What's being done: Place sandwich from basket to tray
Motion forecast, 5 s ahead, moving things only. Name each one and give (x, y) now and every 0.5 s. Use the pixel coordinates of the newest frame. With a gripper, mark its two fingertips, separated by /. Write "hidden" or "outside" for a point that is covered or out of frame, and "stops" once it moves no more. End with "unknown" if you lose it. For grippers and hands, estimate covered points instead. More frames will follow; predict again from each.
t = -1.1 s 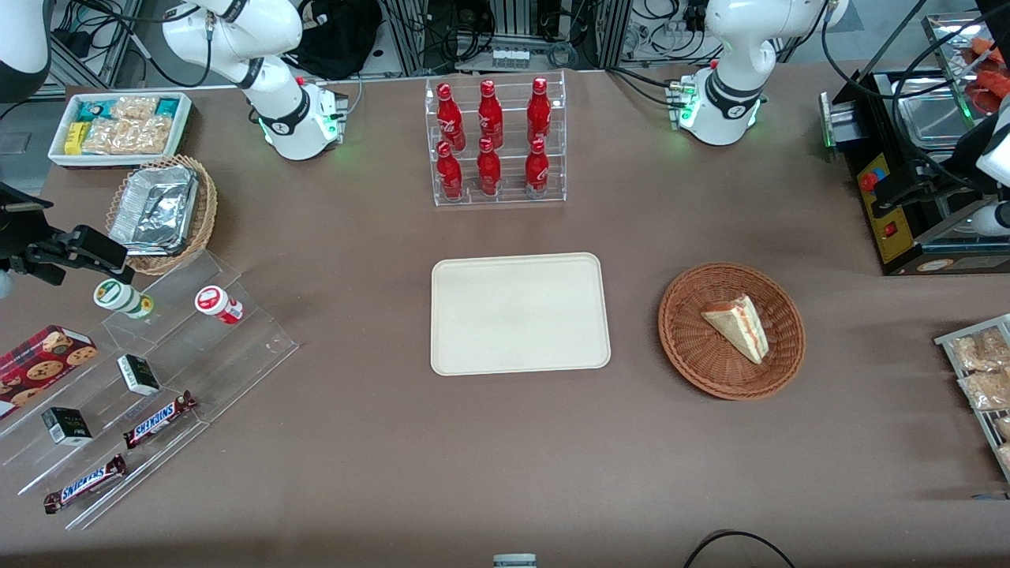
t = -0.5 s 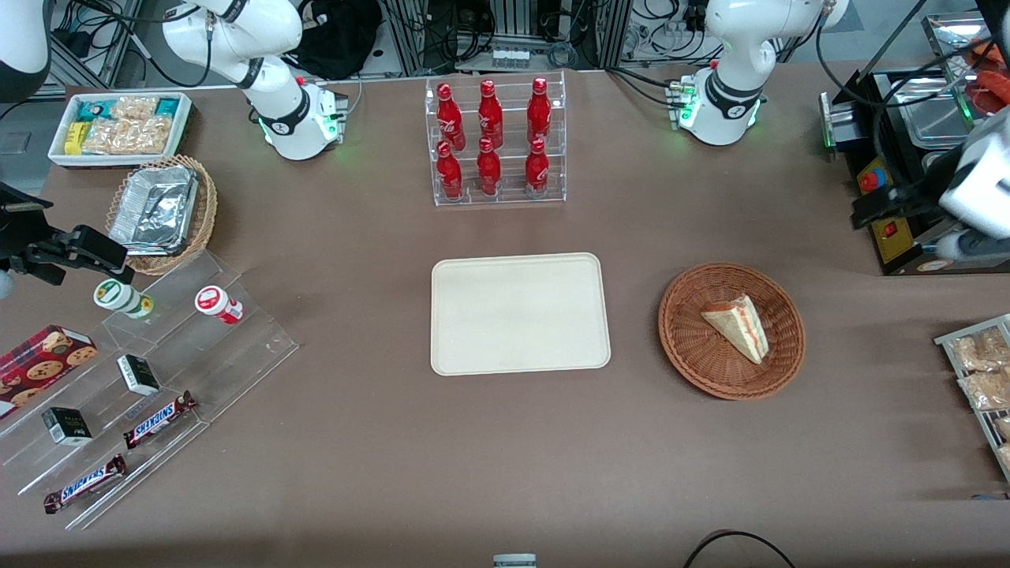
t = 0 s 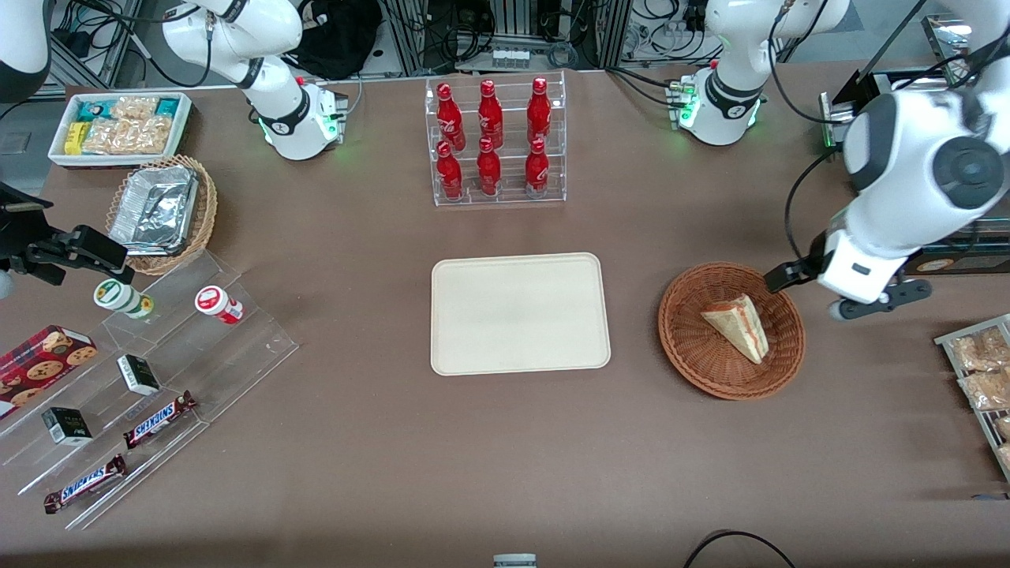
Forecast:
triangular sandwich: (737, 327) (737, 327) (737, 327) (737, 327) (745, 325) (689, 311) (631, 297) (583, 298) (544, 313) (519, 322) (519, 322)
gripper: (772, 289)/(821, 274) (745, 310)/(782, 288) (730, 327)/(764, 306) (724, 326)/(751, 308) (741, 316)/(749, 311) (726, 287)/(734, 284) (635, 265)/(643, 264) (559, 277)/(566, 277) (527, 298)/(534, 298) (516, 306)/(524, 307) (500, 308)/(538, 309)

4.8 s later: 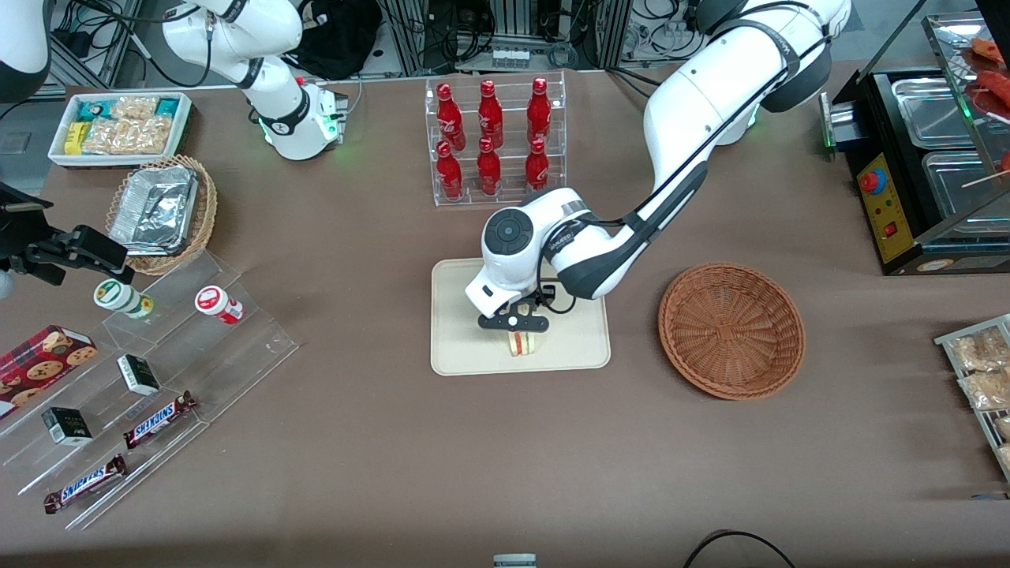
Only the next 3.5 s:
gripper: (506, 307)/(533, 307) (507, 306)/(554, 302) (579, 291)/(632, 271) (663, 255)/(720, 228) (744, 226)/(807, 200) (855, 200)/(925, 183) (869, 189)/(939, 176) (859, 192)/(927, 181)

